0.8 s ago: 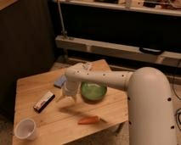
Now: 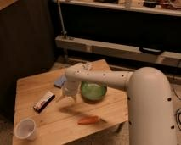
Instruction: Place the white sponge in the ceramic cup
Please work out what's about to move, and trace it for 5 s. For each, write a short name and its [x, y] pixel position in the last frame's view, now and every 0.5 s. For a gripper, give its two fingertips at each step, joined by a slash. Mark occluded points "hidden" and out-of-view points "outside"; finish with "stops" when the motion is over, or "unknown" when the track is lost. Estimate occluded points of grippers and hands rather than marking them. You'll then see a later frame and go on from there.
robot's right gripper: [73, 103]/[56, 104] [73, 103]/[56, 104] [73, 103]/[56, 104] [73, 101]/[56, 101] [77, 86]/[61, 84] [71, 73]/[56, 70] [65, 74]/[50, 71] [67, 80]/[52, 77] [66, 82]/[52, 79] [66, 84]/[52, 81] [62, 84]/[56, 83]

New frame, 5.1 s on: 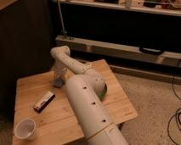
blue-grey sponge: [59, 81] [59, 80] [48, 82] [42, 88] [35, 95] [24, 98] [11, 99] [10, 110] [19, 122] [21, 127] [17, 124]
robot's right gripper: [61, 84]/[56, 83] [58, 81]/[54, 81] [45, 86]/[42, 87] [35, 94]/[32, 97] [37, 97]/[35, 100] [25, 102]/[26, 106] [12, 105]/[13, 110] [13, 121]/[15, 126] [23, 133]/[25, 138] [23, 131]/[25, 136] [15, 126]/[20, 138]

